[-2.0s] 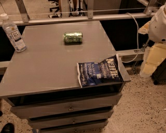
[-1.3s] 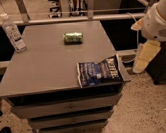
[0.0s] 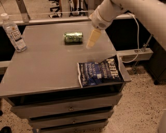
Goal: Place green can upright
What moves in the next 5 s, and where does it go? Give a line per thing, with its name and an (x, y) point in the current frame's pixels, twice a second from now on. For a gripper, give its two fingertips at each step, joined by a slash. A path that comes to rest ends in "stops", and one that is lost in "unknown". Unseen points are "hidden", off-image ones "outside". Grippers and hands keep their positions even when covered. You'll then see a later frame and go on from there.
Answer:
green can: (73, 38) (73, 38) (73, 38) (73, 38) (73, 38) (73, 36) (72, 31) (74, 29) (79, 26) (86, 25) (94, 25)
robot gripper: (88, 48)/(89, 17) (79, 47)/(81, 19) (75, 47)/(76, 21) (73, 47)/(74, 25) (70, 47)/(72, 28) (70, 42)/(72, 31) (69, 37)/(71, 26) (71, 35)/(72, 24) (76, 31)/(77, 21) (83, 29)/(84, 19) (91, 29)/(92, 19)

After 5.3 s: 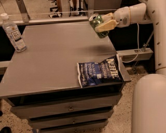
green can: (99, 26) (98, 25) (99, 24) (98, 29) (99, 33) (99, 37) (99, 40) stops
robot gripper: (96, 30)/(98, 20) (95, 28)/(97, 19) (96, 28)/(98, 18) (96, 33)/(98, 23) (96, 38)/(98, 28) (97, 42)/(99, 31) (98, 44)/(99, 35) (98, 45)/(100, 36) (100, 47)/(101, 35) (102, 50)/(102, 34) (105, 54)/(103, 32)

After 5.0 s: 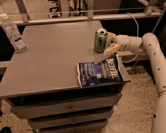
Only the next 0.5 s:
robot gripper: (105, 54)/(103, 32) (113, 47)/(112, 22)

